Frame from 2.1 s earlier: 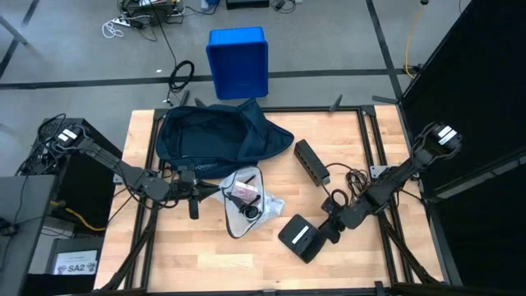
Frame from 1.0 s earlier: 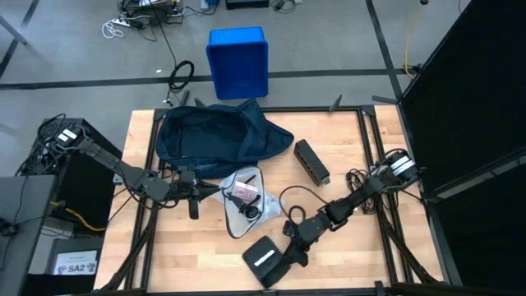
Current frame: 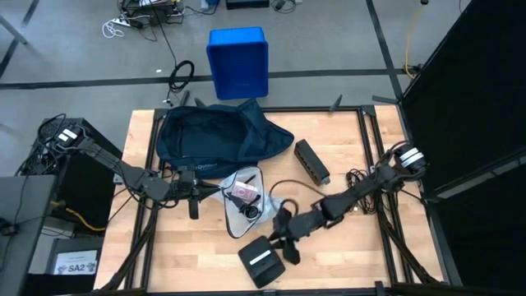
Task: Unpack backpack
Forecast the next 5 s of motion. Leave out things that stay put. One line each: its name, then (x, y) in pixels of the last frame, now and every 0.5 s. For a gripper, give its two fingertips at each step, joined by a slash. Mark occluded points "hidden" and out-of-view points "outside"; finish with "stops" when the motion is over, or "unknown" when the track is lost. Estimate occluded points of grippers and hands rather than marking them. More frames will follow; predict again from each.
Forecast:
calculator with black back: (261, 262) (261, 262) (275, 247) (286, 232) stops
robot's left gripper: (220, 188)/(220, 188) (220, 188)/(220, 188) (220, 188)/(220, 188) (220, 188)/(220, 188) (220, 188)/(220, 188) (220, 188)/(220, 188) (220, 188)/(220, 188) (219, 179)/(220, 183) (223, 180)/(225, 198) (264, 237)/(263, 251) (271, 246)/(267, 256)
robot's right gripper: (269, 247)/(268, 242) (261, 266)/(260, 260) (281, 249)/(281, 243) (291, 231)/(291, 225) (298, 227)/(299, 222) (293, 228)/(294, 222) (296, 234)/(296, 230) (294, 238)/(295, 233) (297, 240)/(297, 235) (311, 227)/(312, 223) (309, 224)/(309, 224)

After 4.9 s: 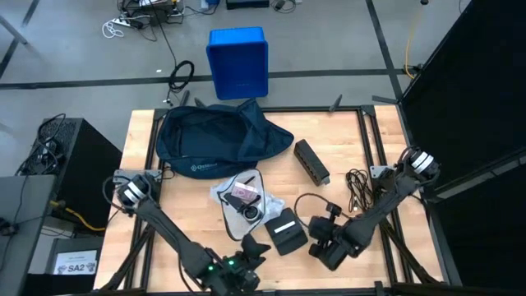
calculator with black back: (286, 232) (286, 232) (286, 232) (281, 236) (276, 239) (269, 242) (255, 227) (245, 206) (246, 201) (252, 197) (247, 193)
robot's left gripper: (270, 246)/(266, 257) (275, 242)/(269, 249) (279, 239)/(271, 247) (284, 238)/(277, 243) (289, 238)/(286, 240) (294, 257)/(293, 259) (255, 214)/(255, 219) (252, 199)/(252, 203) (249, 200)/(249, 204) (257, 190)/(257, 196) (248, 187)/(248, 193)
robot's right gripper: (311, 225)/(311, 225) (305, 222)/(305, 222) (301, 226)/(301, 226) (298, 229)/(298, 229) (295, 235)/(295, 235) (295, 228)/(295, 228) (292, 229)/(292, 229) (291, 235)/(291, 235) stops

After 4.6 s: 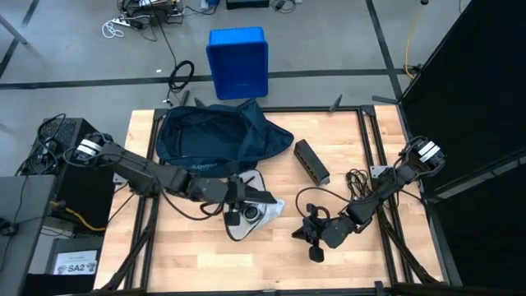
calculator with black back: (254, 196) (245, 193) (237, 190) (235, 190) (234, 190) (233, 190) (233, 190) (233, 190) (236, 190) (242, 190) (251, 192)
white mesh zipper pouch: (248, 204) (245, 204) (242, 204) (241, 200) (240, 199) (239, 198) (239, 198) (239, 198) (241, 198) (246, 198) (254, 199)
black tape roll: (251, 213) (247, 213) (242, 212) (241, 210) (241, 210) (241, 210) (241, 210) (241, 210) (242, 210) (246, 210) (251, 210)
robot's left gripper: (257, 191)/(257, 196) (245, 187)/(245, 192) (238, 182)/(238, 187) (240, 175)/(240, 185) (249, 160)/(248, 174) (220, 163)/(220, 177) (207, 164)/(207, 177) (209, 174)/(209, 186) (217, 177)/(216, 189) (228, 185)/(227, 190) (238, 186)/(238, 186)
robot's right gripper: (292, 236)/(292, 236) (293, 238)/(293, 237) (293, 237)/(293, 237) (292, 237)/(292, 237) (288, 235)/(288, 235) (282, 234)/(282, 234) (258, 220)/(258, 219) (250, 202)/(250, 197) (247, 196)/(248, 189) (247, 196)/(247, 190) (245, 202)/(245, 196)

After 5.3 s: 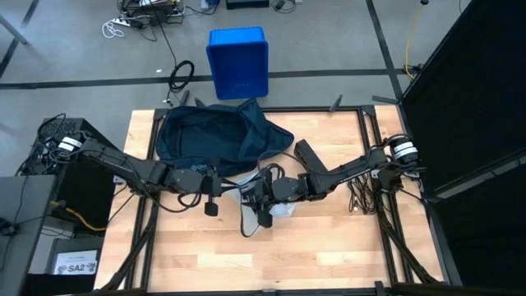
calculator with black back: (254, 193) hidden hidden hidden hidden hidden (271, 200) stops
white mesh zipper pouch: (260, 201) (259, 201) (258, 201) (259, 201) (262, 200) (265, 203) (267, 207) (268, 208) stops
robot's left gripper: (238, 185)/(238, 185) (240, 187)/(240, 187) (236, 193)/(235, 194) (240, 184)/(239, 194) (245, 186)/(245, 188) (243, 178)/(243, 178) (244, 192)/(244, 193) (249, 192)/(247, 205) (257, 194)/(256, 207) (258, 201)/(258, 202) (255, 196)/(255, 196)
robot's right gripper: (242, 203)/(242, 196) (240, 196)/(241, 192) (241, 199)/(241, 199) (241, 201)/(241, 201) (242, 205)/(242, 205) (259, 211)/(259, 211) (264, 212)/(264, 212) (264, 209)/(264, 209) (264, 209)/(264, 209) (264, 209)/(264, 209) (275, 222)/(275, 222)

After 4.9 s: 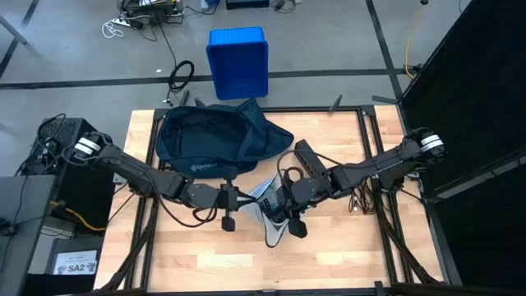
calculator with black back: (273, 201) (273, 201) (273, 201) (273, 196) (273, 189) (274, 183) (274, 183) (274, 183) (274, 183) (272, 185) (267, 188)
white mesh zipper pouch: (272, 206) (270, 206) (270, 206) (269, 200) (269, 190) (270, 181) (270, 181) (270, 181) (270, 182) (267, 185) (263, 188)
black tape roll: (278, 217) (272, 218) (270, 218) hidden hidden hidden (282, 196) (282, 196) (283, 194) hidden hidden
robot's left gripper: (256, 197)/(256, 197) (248, 185)/(248, 185) (248, 184)/(248, 184) (251, 178)/(251, 178) (251, 171)/(251, 171) (251, 175)/(251, 175) (250, 175)/(250, 175) (250, 175)/(250, 175) (250, 180)/(250, 180) (250, 188)/(250, 188) (249, 193)/(249, 193)
robot's right gripper: (272, 220)/(272, 220) (287, 234)/(287, 234) (279, 217)/(279, 217) (250, 218)/(250, 218) (272, 194)/(272, 194) (274, 180)/(274, 178) (270, 211)/(271, 207) (258, 221)/(258, 221) (263, 200)/(265, 198) (262, 204)/(267, 197) (255, 197)/(258, 192)

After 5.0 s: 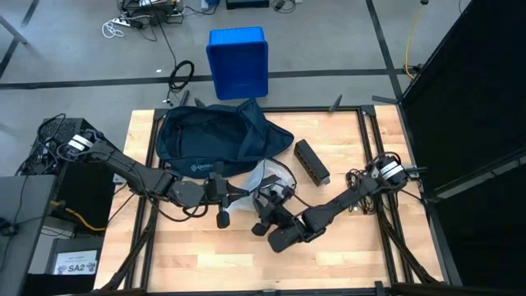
calculator with black back: (267, 188) (266, 192) (279, 203) (285, 208) stops
white mesh zipper pouch: (263, 188) (261, 192) (278, 205) (285, 212) (286, 213) (286, 213) (286, 213) (287, 213) (288, 211) (283, 210) (281, 209)
robot's left gripper: (249, 193)/(249, 193) (248, 194)/(248, 194) (243, 196)/(243, 196) (237, 204)/(237, 204) (260, 227)/(260, 227) (275, 231)/(276, 247) (279, 211)/(286, 230) (281, 209)/(288, 225) (288, 216)/(289, 217) (272, 212)/(272, 212) (261, 210)/(261, 210)
robot's right gripper: (255, 197)/(258, 192) (260, 202)/(260, 202) (283, 208)/(283, 208) (287, 207)/(287, 207) (281, 205)/(281, 205) (278, 202)/(278, 202) (277, 204)/(277, 204) (277, 205)/(277, 205) (277, 206)/(277, 206) (281, 213)/(281, 213) (284, 213)/(284, 213)

